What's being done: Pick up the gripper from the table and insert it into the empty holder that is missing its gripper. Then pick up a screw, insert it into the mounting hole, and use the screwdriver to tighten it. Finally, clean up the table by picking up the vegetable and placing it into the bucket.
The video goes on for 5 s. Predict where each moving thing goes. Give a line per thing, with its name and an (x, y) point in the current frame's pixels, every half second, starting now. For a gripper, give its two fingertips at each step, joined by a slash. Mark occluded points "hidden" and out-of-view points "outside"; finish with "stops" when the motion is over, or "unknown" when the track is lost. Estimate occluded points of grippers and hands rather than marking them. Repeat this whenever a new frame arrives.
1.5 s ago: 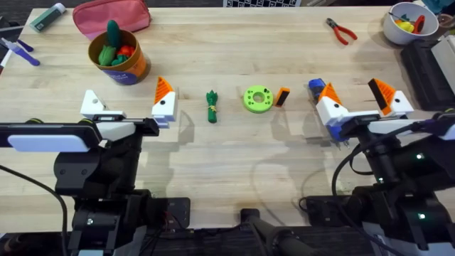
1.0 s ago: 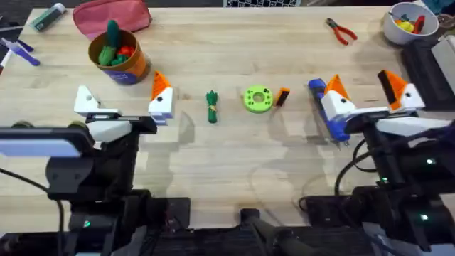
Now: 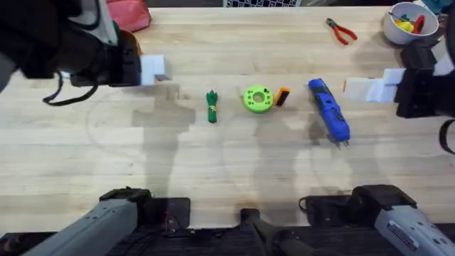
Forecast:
green toy asparagus bundle: (212, 107) (212, 107) (212, 107) (210, 107) (204, 106) stops
left gripper: (71, 77)/(162, 78) (118, 88)/(185, 89) (165, 99)/(209, 100) (194, 105)/(219, 105) (194, 102)/(210, 104) (163, 100)/(199, 100) (110, 98)/(188, 94) (57, 96)/(176, 88) (25, 82)/(148, 70) (80, 58)/(176, 38) (156, 73)/(221, 110)

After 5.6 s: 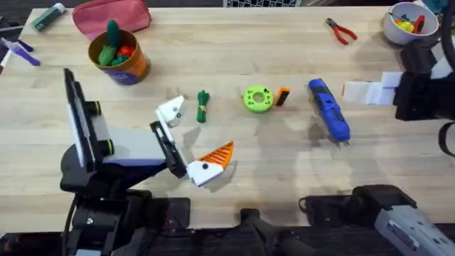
left gripper: (183, 97)/(233, 142) (197, 108)/(237, 164) (194, 105)/(237, 158) (189, 101)/(236, 150) stops
right gripper: (343, 90)/(418, 91) (343, 90)/(418, 91) (343, 90)/(418, 91) (343, 90)/(418, 91) (339, 91)/(410, 93) (328, 93)/(391, 97) (318, 95)/(372, 101) (293, 84)/(340, 92) (267, 81)/(307, 91) (270, 85)/(304, 96) (270, 89)/(299, 98)

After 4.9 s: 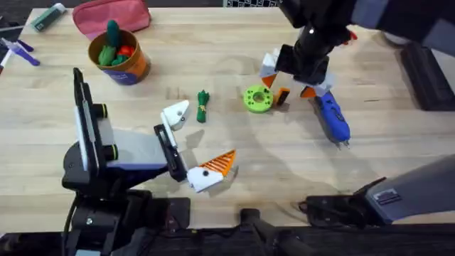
orange gripper finger with black pad: (282, 97) (282, 97) (282, 97) (282, 97) (281, 97) (282, 95) (285, 85) (289, 75) (271, 71) (254, 92) (246, 101)
right gripper: (269, 88)/(300, 97) (270, 91)/(296, 99) (271, 95)/(293, 100) (271, 96)/(291, 101) (274, 98)/(287, 100) (277, 96)/(285, 98) (278, 85)/(284, 89) (279, 74)/(284, 79) (260, 70)/(264, 76) (252, 91)/(255, 96) (251, 100)/(253, 104)

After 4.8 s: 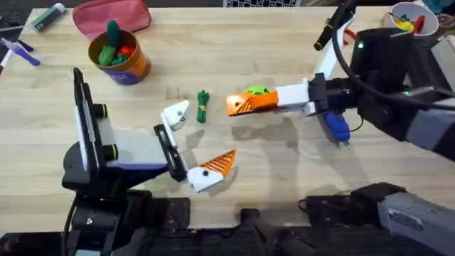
orange gripper finger with black pad: (245, 105) (247, 95) (235, 78) (225, 90) (217, 100) (213, 110) (209, 114) (207, 115) (204, 115) stops
right gripper: (249, 104)/(251, 108) (254, 94)/(256, 99) (241, 77)/(244, 82) (232, 88)/(235, 93) (225, 97)/(227, 102) (219, 106)/(222, 111) (215, 110)/(218, 115) (213, 111)/(216, 116) (211, 111)/(214, 116) stops

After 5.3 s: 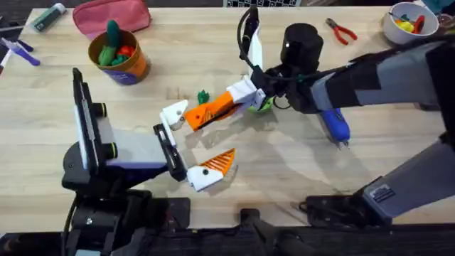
orange gripper finger with black pad: (201, 116) (201, 116) (201, 116) (199, 117) (194, 117) (189, 114) (187, 114) stops
right gripper: (208, 111)/(212, 116) (208, 111)/(212, 116) (208, 111)/(212, 116) (206, 112)/(209, 117) (201, 111)/(204, 116) (196, 107)/(200, 114) (193, 107)/(197, 114) (190, 107)/(194, 114) stops

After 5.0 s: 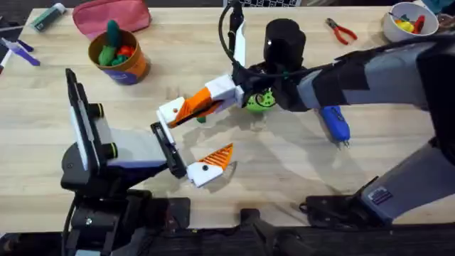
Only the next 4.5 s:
right gripper: (188, 106)/(192, 113) (188, 106)/(192, 113) (188, 105)/(192, 113) (187, 103)/(193, 113) (185, 95)/(201, 112) (219, 78)/(233, 99) (258, 78)/(288, 81) (262, 88)/(300, 84) (254, 88)/(285, 92) (253, 89)/(278, 95)

